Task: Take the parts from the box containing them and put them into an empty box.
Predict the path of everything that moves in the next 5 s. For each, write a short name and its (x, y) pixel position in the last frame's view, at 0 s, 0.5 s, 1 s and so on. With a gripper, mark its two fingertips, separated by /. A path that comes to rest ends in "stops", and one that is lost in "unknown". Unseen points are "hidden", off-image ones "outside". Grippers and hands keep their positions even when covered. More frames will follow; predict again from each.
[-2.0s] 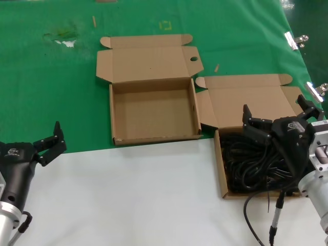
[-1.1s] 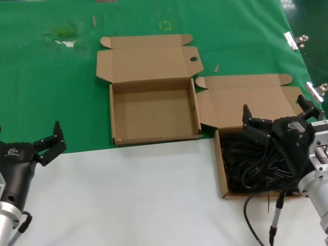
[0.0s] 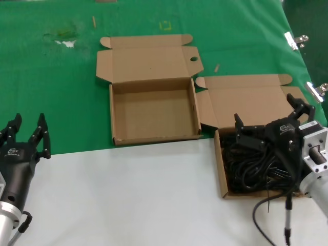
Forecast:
robot's left gripper: (17, 115)/(42, 115) (26, 114)/(34, 114) stops
robot's right gripper: (237, 115)/(287, 96) (231, 121)/(269, 76) (247, 148)/(255, 91) (275, 178)/(258, 127) (284, 180)/(262, 137) (281, 173)/(259, 137) (271, 173)/(256, 147) (269, 174)/(262, 160) (268, 171)/(266, 167) (274, 165)/(271, 160) (279, 171)/(273, 160)

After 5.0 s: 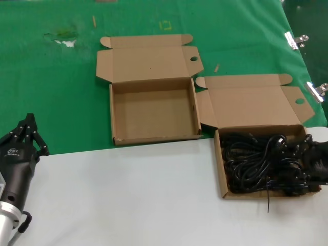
coiled black power cable: (260, 163) (260, 163) (260, 163) (259, 163) (259, 160) (258, 152) (237, 136) (199, 118) (174, 112) (150, 107) (150, 109)
robot's right gripper: (279, 171)/(273, 160) (278, 174)/(265, 149) (272, 172)/(260, 150) (268, 169)/(261, 158) (266, 164)/(263, 160) (270, 157)/(268, 152) (247, 139)/(245, 135) (204, 119)/(203, 114) (168, 108)/(167, 103) (152, 108)/(150, 104) (149, 112)/(147, 108)

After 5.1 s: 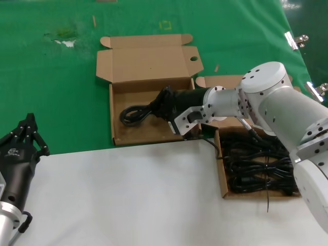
robot's left gripper: (28, 114)/(32, 114) (28, 114)/(32, 114) (28, 114)/(32, 114) (28, 114)/(32, 114) (28, 114)/(32, 114) (25, 114)/(35, 114) (18, 115)/(41, 115) (5, 119)/(51, 119) outside/(56, 122) stops
robot's right gripper: (151, 112)/(149, 108) (155, 112)/(151, 105) (162, 107)/(156, 85) (198, 106)/(194, 67) (227, 108)/(229, 59) (217, 108)/(228, 58) (209, 106)/(233, 59) (209, 104)/(246, 64) (220, 103)/(266, 75) (240, 106)/(292, 93) (245, 107)/(297, 97)

